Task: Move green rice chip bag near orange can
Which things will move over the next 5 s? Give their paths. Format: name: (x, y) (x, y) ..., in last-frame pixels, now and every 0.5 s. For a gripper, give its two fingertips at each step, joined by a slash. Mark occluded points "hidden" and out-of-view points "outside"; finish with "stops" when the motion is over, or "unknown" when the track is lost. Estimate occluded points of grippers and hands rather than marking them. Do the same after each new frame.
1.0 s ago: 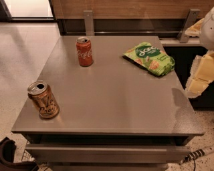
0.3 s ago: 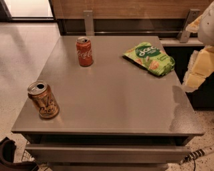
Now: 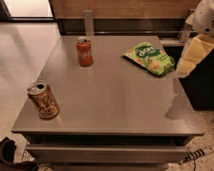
robot gripper: (180, 75)/(187, 22) (170, 57)/(179, 30) (160, 46)/(170, 30) (156, 48)/(166, 33) (153, 49)/(163, 36) (149, 52)/(159, 39) (146, 57)/(155, 44) (145, 62)/(155, 48) (144, 67)/(154, 51) (144, 67)/(152, 56) (144, 66)/(151, 58)

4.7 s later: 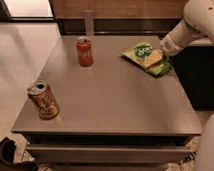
green rice chip bag: (149, 59) (149, 59) (149, 59) (150, 57) (155, 53) (157, 53) (160, 53) (153, 68) (140, 86) (127, 98) (117, 101)
robot gripper: (144, 66)/(151, 57) (144, 66)/(150, 58) (144, 66)/(150, 58) (145, 65)/(152, 57) (150, 60)/(156, 52) (152, 61)/(158, 53) (154, 62)/(160, 53) (149, 80)/(155, 68) (142, 99)/(147, 85) (134, 111)/(138, 95) (125, 113)/(130, 97)

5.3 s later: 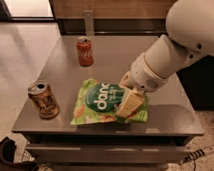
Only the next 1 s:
robot gripper: (119, 115)/(124, 99) (118, 113)/(122, 98) (116, 109)/(121, 95)

